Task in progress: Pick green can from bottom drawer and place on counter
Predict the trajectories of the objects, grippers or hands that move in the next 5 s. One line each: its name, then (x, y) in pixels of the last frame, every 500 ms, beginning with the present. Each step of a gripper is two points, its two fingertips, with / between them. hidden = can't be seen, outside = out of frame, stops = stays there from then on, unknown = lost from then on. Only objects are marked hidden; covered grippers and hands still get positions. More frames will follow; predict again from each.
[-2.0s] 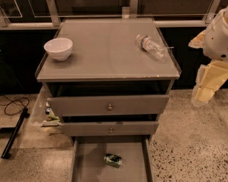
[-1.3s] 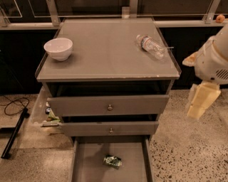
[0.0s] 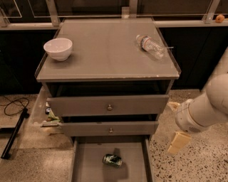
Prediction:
robot gripper with yellow fingers: (167, 103)/(170, 154) (163, 108)/(164, 155) (156, 116)/(155, 161) (146, 126)/(145, 168) (141, 134)/(138, 173) (137, 135)/(135, 172) (135, 138)/(133, 173) (130, 142)/(129, 175) (126, 147)/(125, 178) (126, 147)/(124, 178) (125, 146)/(121, 177)

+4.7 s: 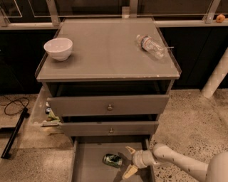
green can: (113, 160) (113, 160) (113, 160) (113, 160) (113, 160) (112, 160) (112, 160) (112, 160) (113, 160) (116, 159) (121, 157)
robot gripper with yellow fingers: (126, 147)/(124, 178) (124, 146)/(121, 176) (123, 145)/(119, 174) (121, 147)/(116, 175) (119, 148)/(114, 175) (118, 150)/(112, 174) (115, 154)/(111, 169) (116, 154)/(111, 168) (116, 154)/(112, 167) (119, 153)/(115, 166) (123, 150)/(120, 165)

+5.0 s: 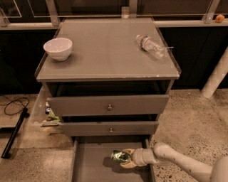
green can: (121, 157) (129, 152) (137, 143) (140, 137) (139, 134) (137, 130) (136, 123) (130, 109) (124, 88) (126, 72) (126, 58)
robot gripper with yellow fingers: (123, 150)/(120, 165) (131, 145)/(128, 160) (139, 135)/(137, 152) (141, 130)/(139, 146) (140, 125)/(139, 143) (138, 120)/(138, 140) (135, 113)/(137, 134) (129, 97)/(131, 120) (124, 75)/(125, 101) (127, 59)/(126, 85) (128, 46)/(126, 71)

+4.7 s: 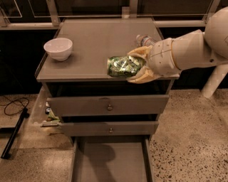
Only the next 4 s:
green can: (126, 66) (126, 54) (122, 45) (118, 40) (115, 42) (117, 45) (117, 46) stops
robot gripper with yellow fingers: (128, 54)/(127, 80) (128, 42)/(126, 66) (125, 35)/(123, 56) (121, 32)/(119, 50) (120, 33)/(116, 50) (121, 38)/(117, 53) (122, 39)/(118, 54) (121, 40)/(117, 55) (120, 41)/(116, 58)

